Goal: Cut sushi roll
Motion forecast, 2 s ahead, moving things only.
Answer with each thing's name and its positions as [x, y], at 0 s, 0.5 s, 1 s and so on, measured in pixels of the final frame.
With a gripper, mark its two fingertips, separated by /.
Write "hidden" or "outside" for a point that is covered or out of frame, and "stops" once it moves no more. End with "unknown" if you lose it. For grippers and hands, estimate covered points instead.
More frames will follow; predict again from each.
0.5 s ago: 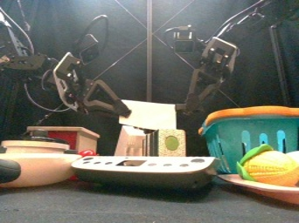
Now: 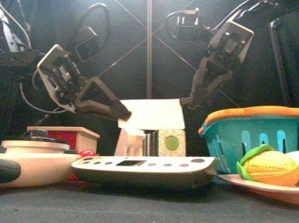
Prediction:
toy cleaver with pale blade: [153, 114] [155, 116] [154, 128] [153, 139] [153, 141]
robot's left gripper: [130, 107]/[129, 104] [131, 110]/[130, 107] [131, 121]/[131, 119] [131, 133]/[131, 131] [133, 134]/[133, 132]
robot's right gripper: [187, 100]/[185, 104] [189, 103]/[188, 107] [190, 115]/[188, 118] [192, 130]/[190, 132] [190, 131]/[189, 133]

